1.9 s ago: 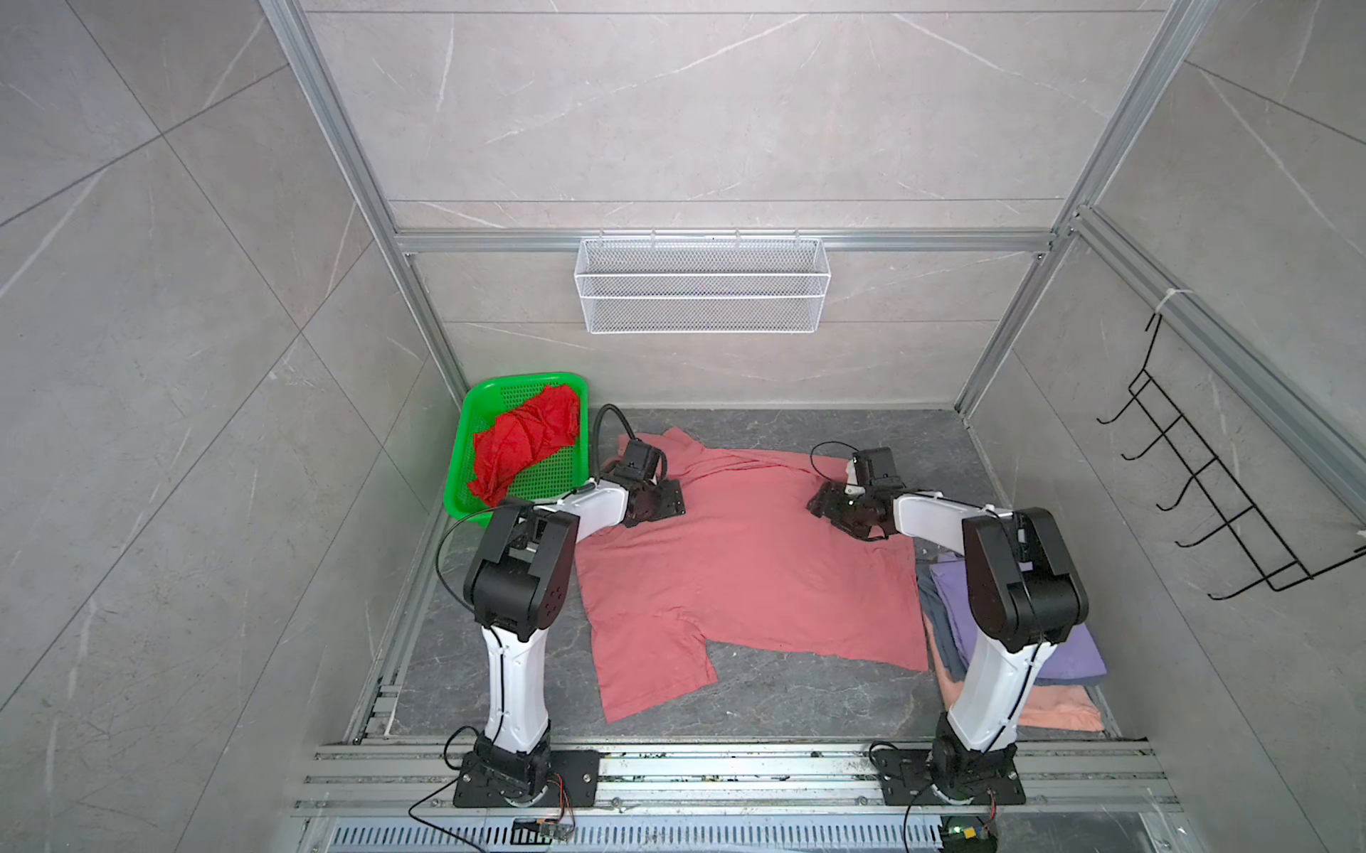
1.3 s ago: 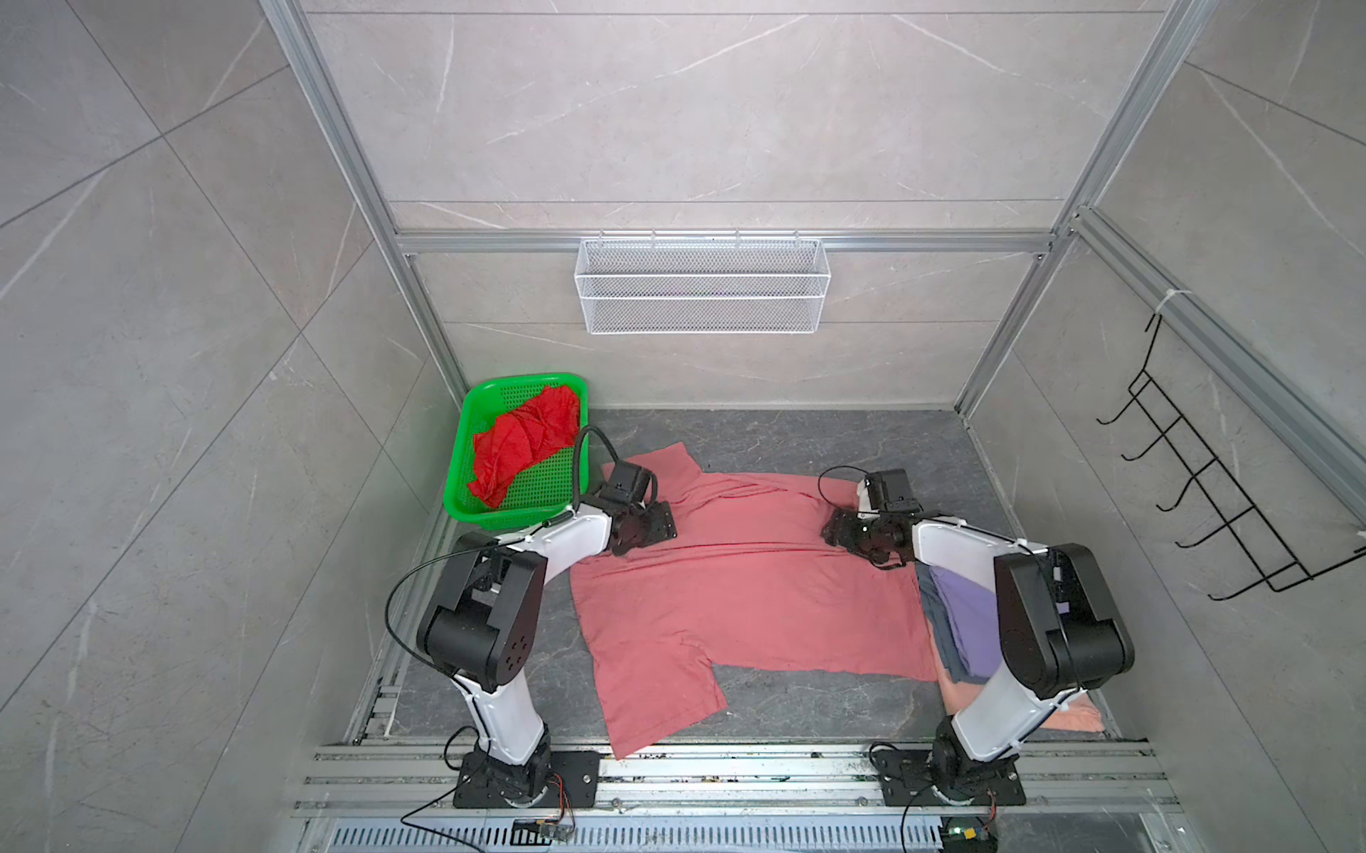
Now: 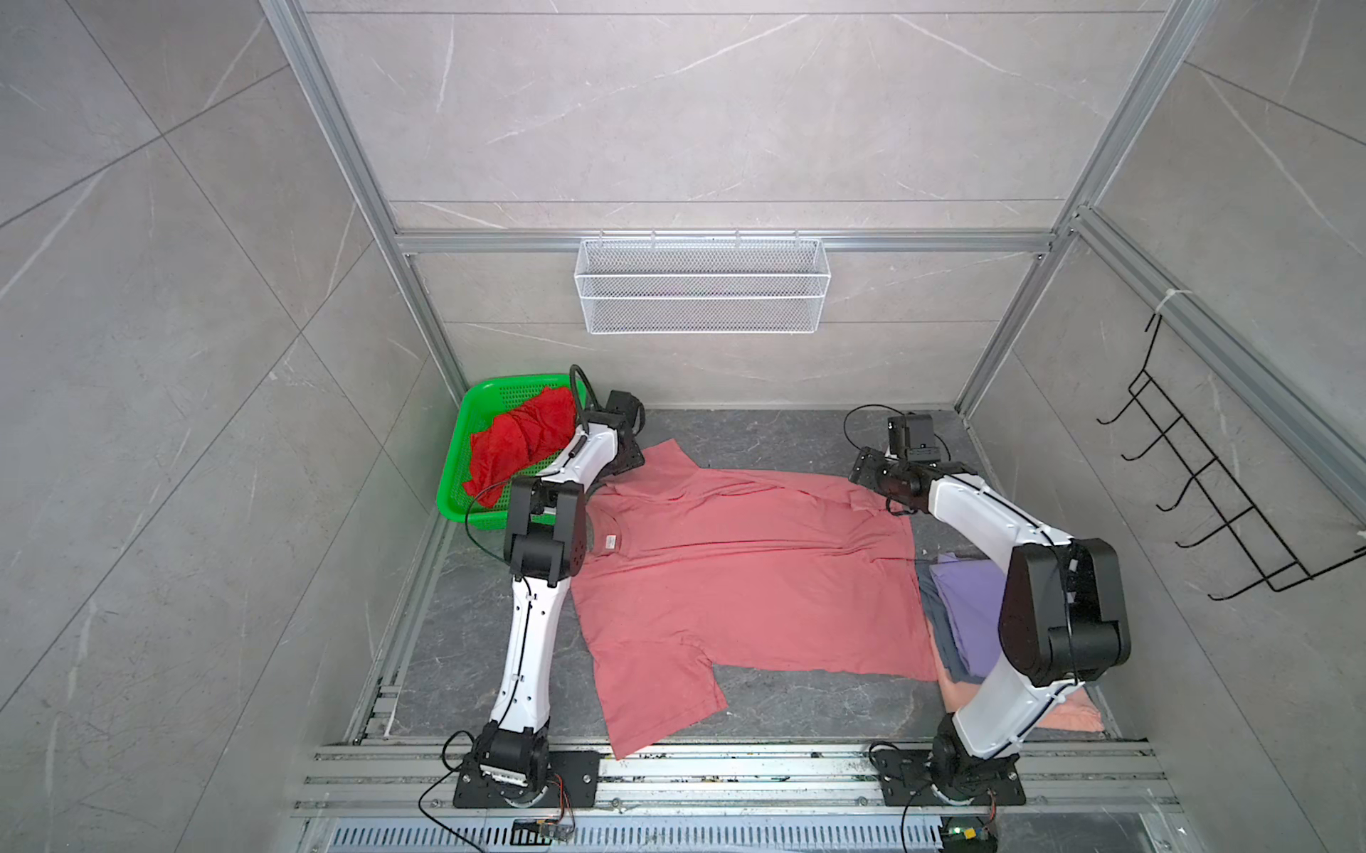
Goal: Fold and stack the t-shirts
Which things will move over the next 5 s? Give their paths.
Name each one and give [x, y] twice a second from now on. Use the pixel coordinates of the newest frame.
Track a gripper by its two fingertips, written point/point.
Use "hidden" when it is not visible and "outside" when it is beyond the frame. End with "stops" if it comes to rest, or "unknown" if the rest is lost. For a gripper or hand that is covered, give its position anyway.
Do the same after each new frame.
salmon pink t-shirt: [738, 589] [738, 586] [738, 586] [738, 586] [738, 584] [736, 580] [738, 559] [739, 573] [740, 590] stops
robot's left gripper: [593, 470]/[624, 457] [610, 455]/[619, 451] [621, 452]/[622, 451] [621, 454]/[622, 454] [621, 455]/[623, 455] [615, 409]/[617, 409] [619, 365]/[621, 365] [616, 401]/[617, 401] [596, 469]/[628, 472] [620, 469]/[649, 468] [642, 480]/[662, 474]
robot's right gripper: [855, 467]/[890, 481] [854, 468]/[887, 482] [844, 484]/[873, 495] [831, 491]/[854, 512] [849, 487]/[853, 492] [861, 454]/[862, 454] [878, 422]/[879, 423] [869, 442]/[871, 443] [893, 477]/[916, 492] [852, 489]/[869, 504] [846, 502]/[862, 520]

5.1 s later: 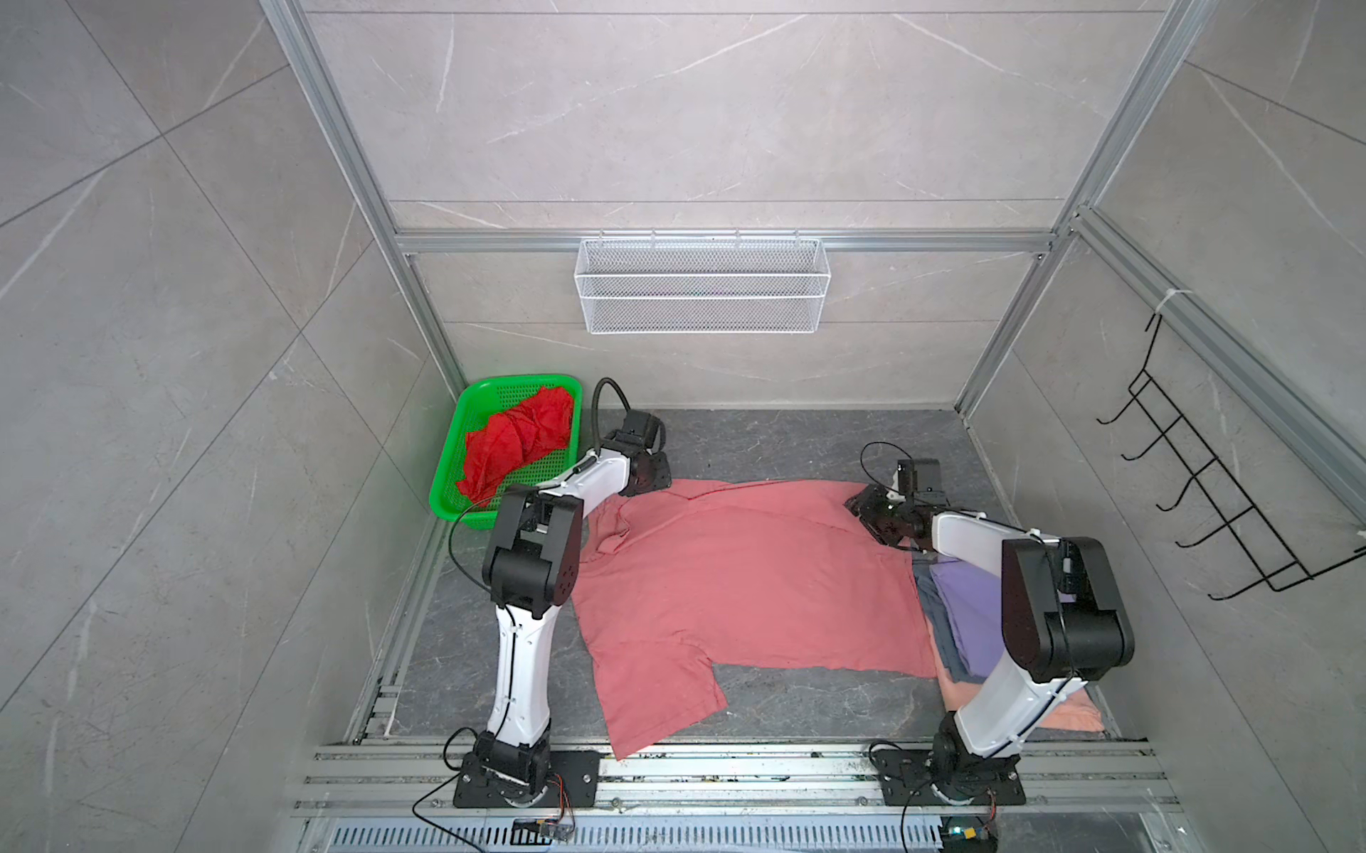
salmon pink t-shirt: [741, 595] [741, 595] [741, 595] [741, 595] [741, 594] [737, 565] [731, 531] stops
robot's left gripper: [643, 480]/[662, 474] [653, 484]/[654, 484] [666, 502]/[667, 502] [647, 510]/[667, 507] [634, 523]/[654, 516] [632, 501]/[650, 492] [638, 468]/[654, 460] [615, 465]/[637, 457] [599, 617]/[624, 607] [592, 663]/[616, 652] [615, 648]/[616, 647]
robot's right gripper: [846, 502]/[863, 519] [849, 502]/[866, 520] [857, 502]/[873, 519] [862, 503]/[878, 521] [846, 499]/[862, 515] [845, 475]/[861, 490] [834, 436]/[849, 448] [871, 439]/[896, 452] [873, 556]/[901, 573] [874, 565]/[903, 584] [876, 577]/[904, 598]

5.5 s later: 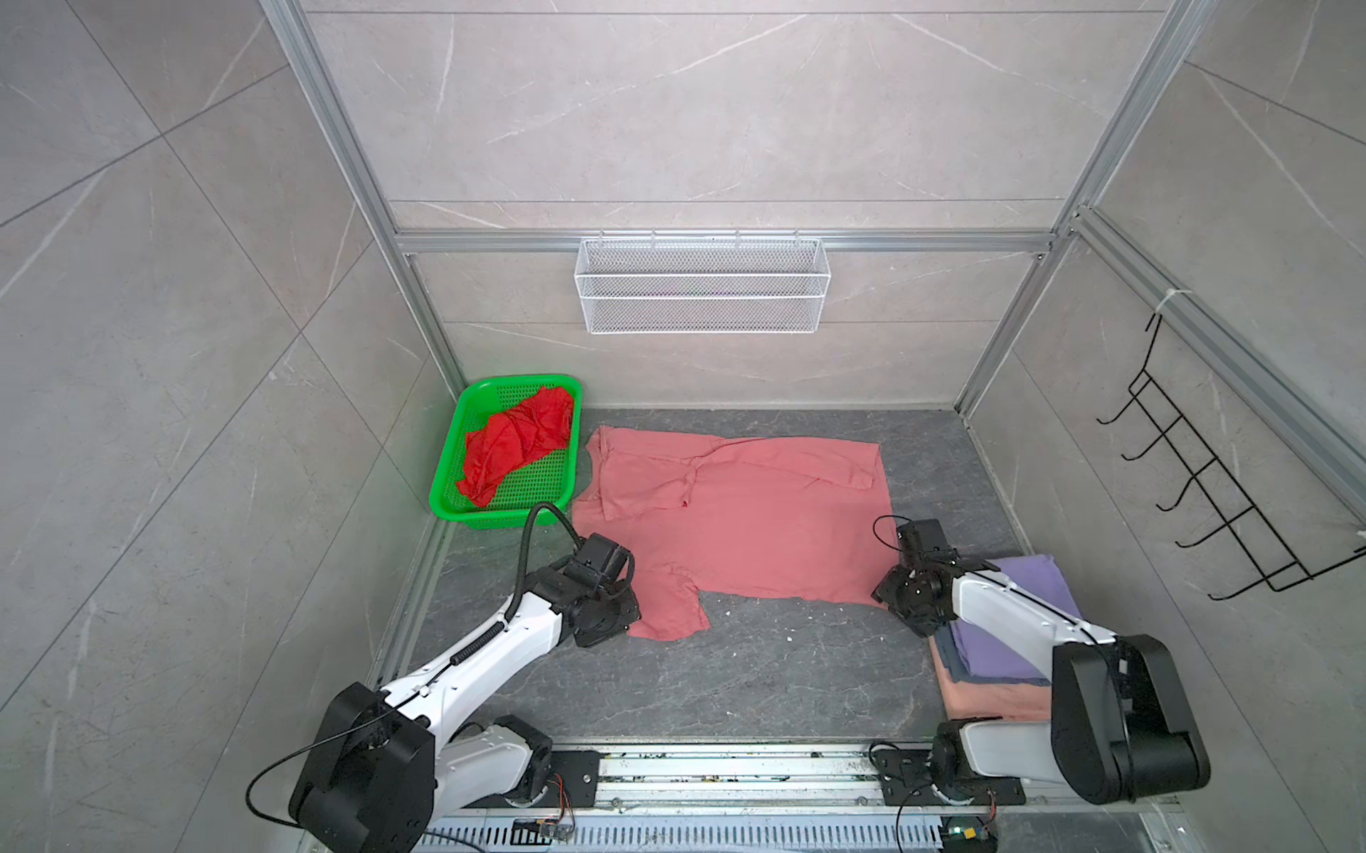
salmon pink t-shirt: [730, 525] [733, 519] [740, 506] [738, 487] [736, 483] [736, 482] [736, 482] [735, 492] [732, 514] [736, 543] [738, 561]
robot's left gripper: [621, 618]/[622, 618] [617, 610]/[617, 610] [624, 511]/[625, 511] [616, 435]/[616, 435] [624, 421]/[626, 420] [605, 438]/[631, 427] [644, 485]/[669, 472] [634, 485]/[658, 471] [636, 461]/[659, 449] [669, 454]/[693, 443] [668, 467]/[695, 456]
robot's right gripper: [881, 597]/[908, 619] [878, 594]/[880, 595] [876, 537]/[878, 538] [882, 504]/[883, 505] [874, 474]/[882, 484] [873, 450]/[891, 470] [825, 433]/[842, 448] [825, 465]/[843, 479] [803, 542]/[822, 555] [770, 621]/[797, 629] [765, 595]/[794, 601]

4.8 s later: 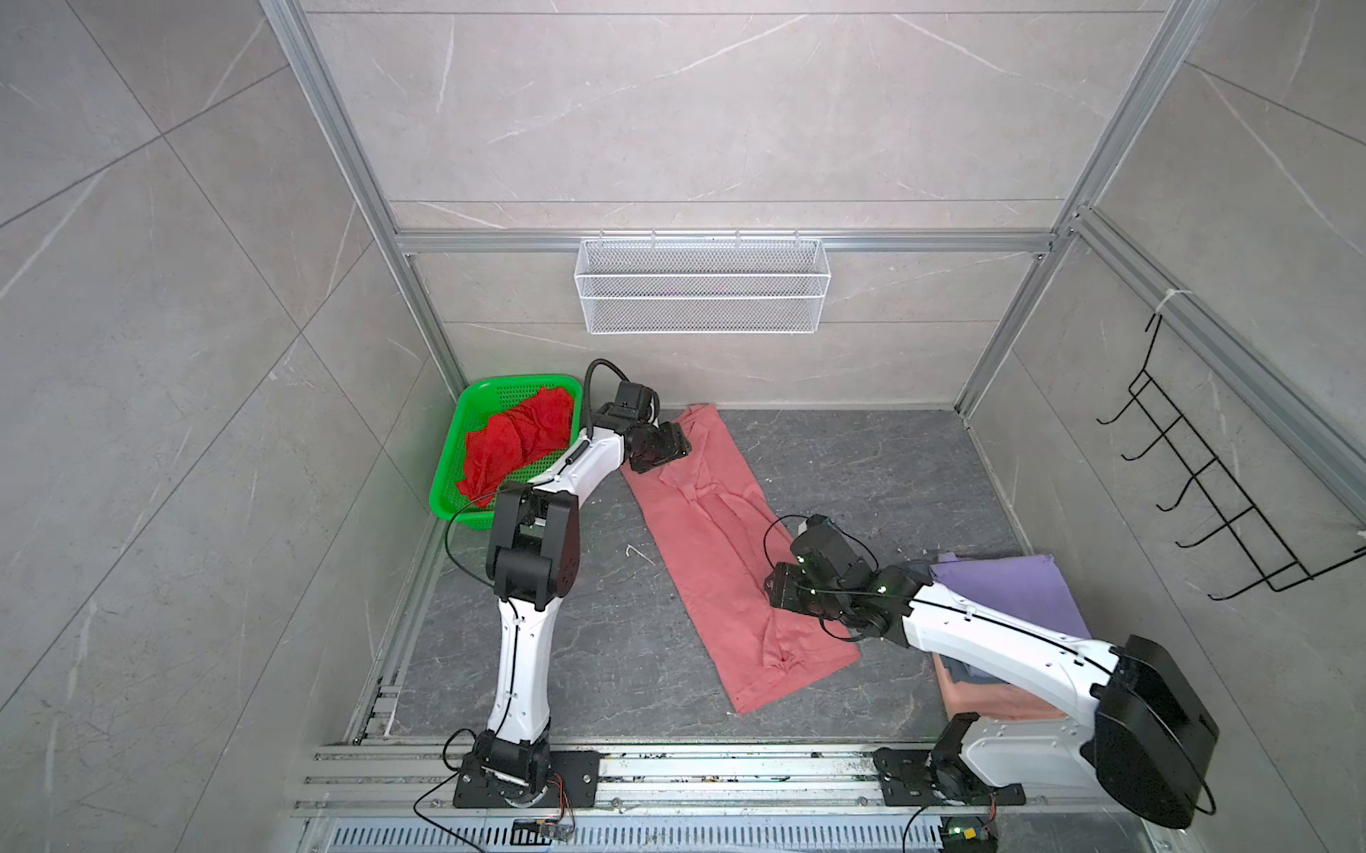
salmon pink t-shirt: [738, 561] [738, 561] [747, 558] [753, 555] [752, 554] [751, 554] [751, 554] [749, 538] [747, 508] [746, 490] [744, 482]
robot's left gripper: [666, 456]/[692, 445] [666, 480]/[693, 469] [702, 468]/[728, 459] [715, 461]/[741, 453] [686, 505]/[716, 498] [670, 664]/[702, 655] [697, 679]/[709, 673] [711, 665]/[712, 665] [714, 545]/[714, 544] [701, 503]/[701, 503] [670, 481]/[686, 468]
robot's right gripper: [766, 584]/[795, 590] [769, 623]/[798, 627] [750, 656]/[777, 656] [742, 662]/[769, 660] [769, 618]/[803, 620] [812, 636]/[850, 644] [807, 664]/[838, 673] [810, 647]/[811, 648] [792, 535]/[794, 536] [789, 494]/[790, 495] [776, 449]/[799, 468]

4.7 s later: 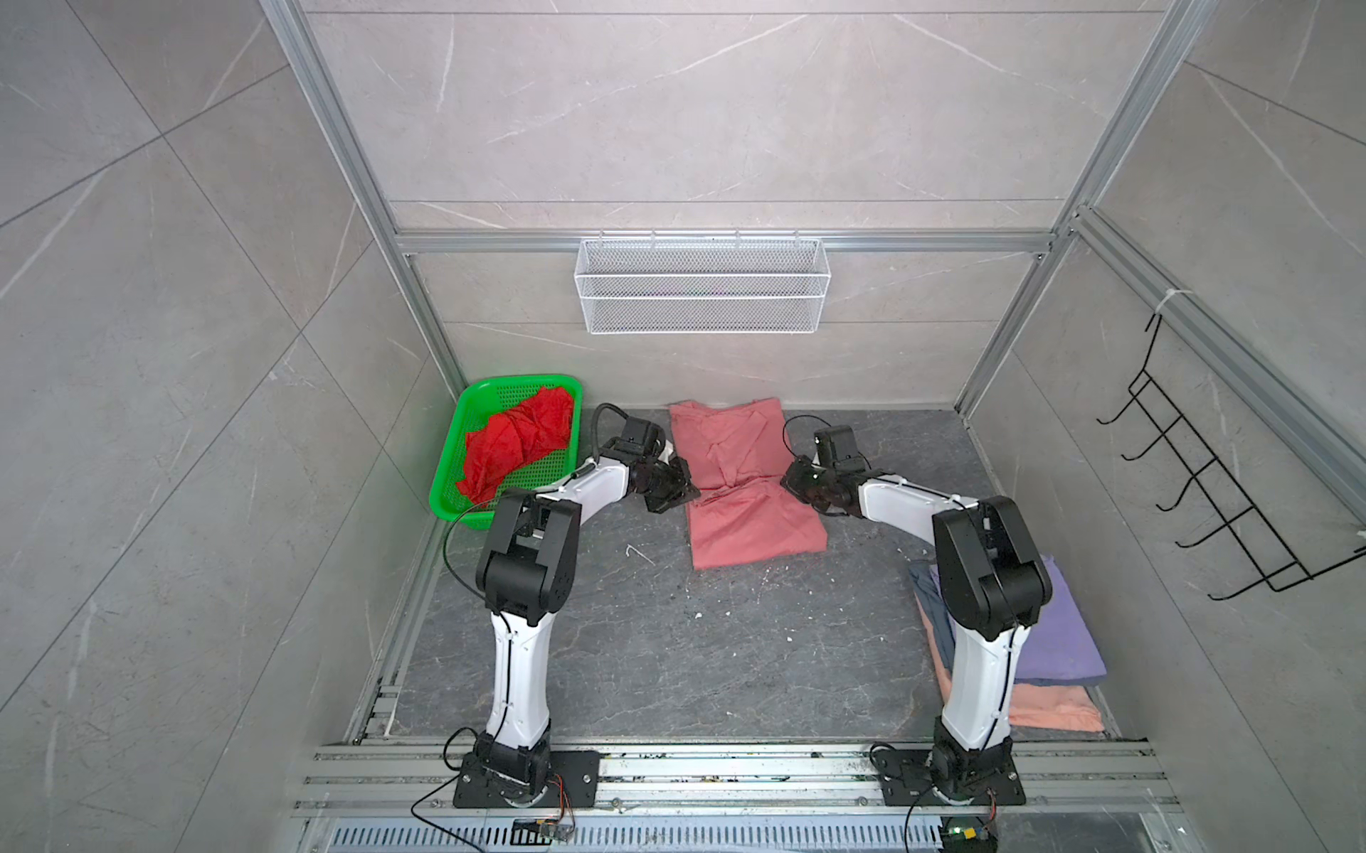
salmon pink t-shirt: [745, 484] [743, 480] [743, 480] [743, 480] [743, 486] [756, 563] [753, 529] [749, 518] stops
robot's left gripper: [698, 492]/[698, 492] [659, 481]/[676, 467] [676, 563]/[704, 547] [696, 557]/[711, 541] [706, 559]/[707, 558] [703, 621]/[704, 621] [716, 525]/[717, 524] [705, 476]/[713, 465] [683, 469]/[696, 452] [733, 465]/[748, 451] [707, 467]/[720, 451]
robot's right gripper: [785, 480]/[786, 481] [787, 451]/[811, 469] [803, 530]/[829, 551] [798, 524]/[815, 545] [808, 538]/[810, 540] [816, 614]/[818, 614] [801, 538]/[803, 539] [795, 478]/[813, 492] [798, 466]/[819, 483] [766, 475]/[786, 490] [779, 474]/[797, 491]

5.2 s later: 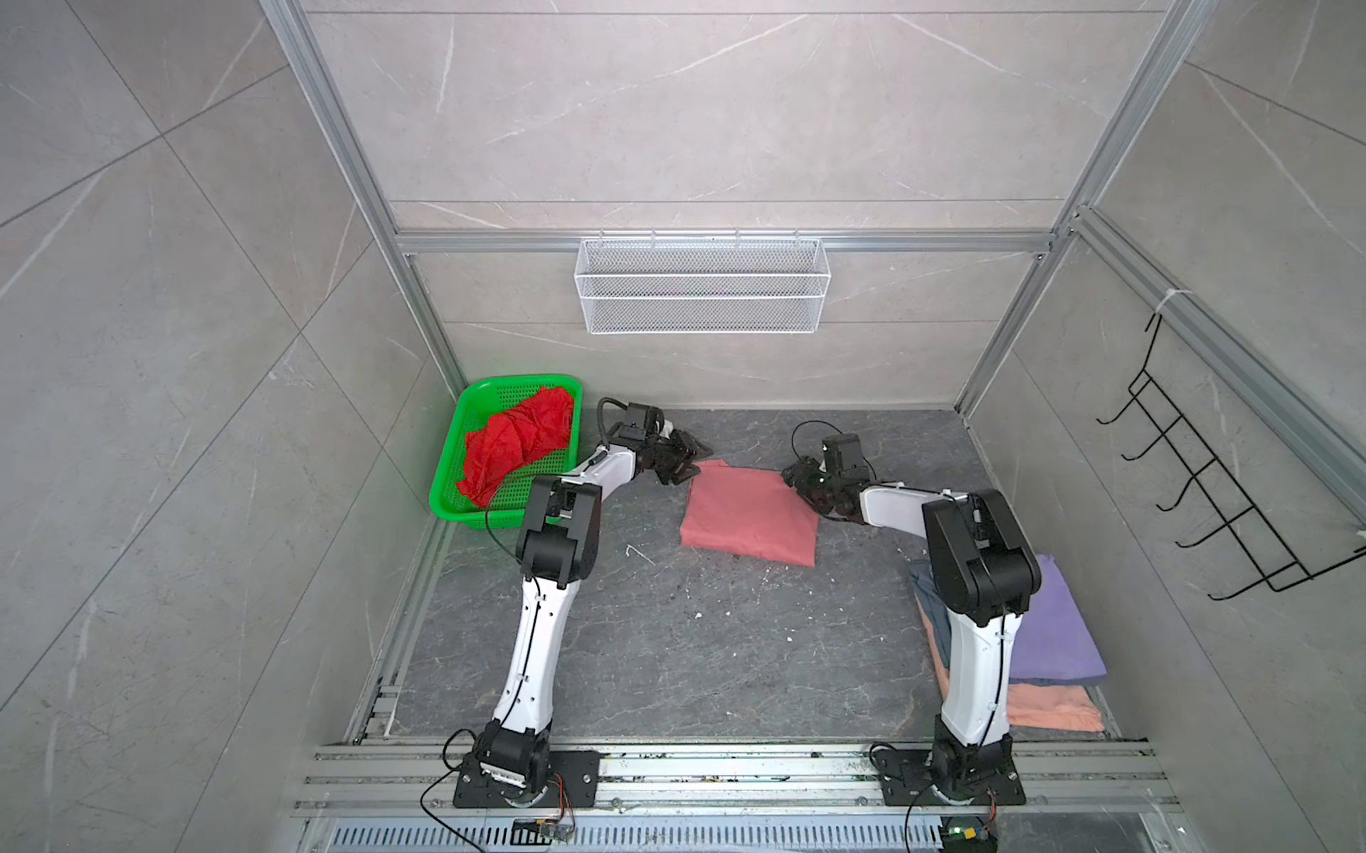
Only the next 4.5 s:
salmon pink t-shirt: [751, 512] [751, 512] [773, 508] [794, 503] [815, 499] [809, 507] [819, 513] [855, 515] [919, 522] [977, 534]
robot's left gripper: [700, 465]/[712, 449] [665, 472]/[687, 457] [669, 548]/[694, 533] [703, 544]/[707, 541] [782, 526]/[783, 525] [782, 536]/[783, 535] [773, 550]/[774, 550] [738, 531]/[762, 518] [720, 535]/[741, 520] [725, 534]/[746, 519]
robot's right gripper: [785, 472]/[803, 489] [805, 464]/[826, 484] [799, 533]/[820, 559] [798, 542]/[813, 576] [803, 528]/[814, 566] [805, 510]/[807, 541] [808, 533]/[809, 537] [860, 505]/[862, 509] [956, 494]/[959, 498] [1005, 492]/[1009, 496]

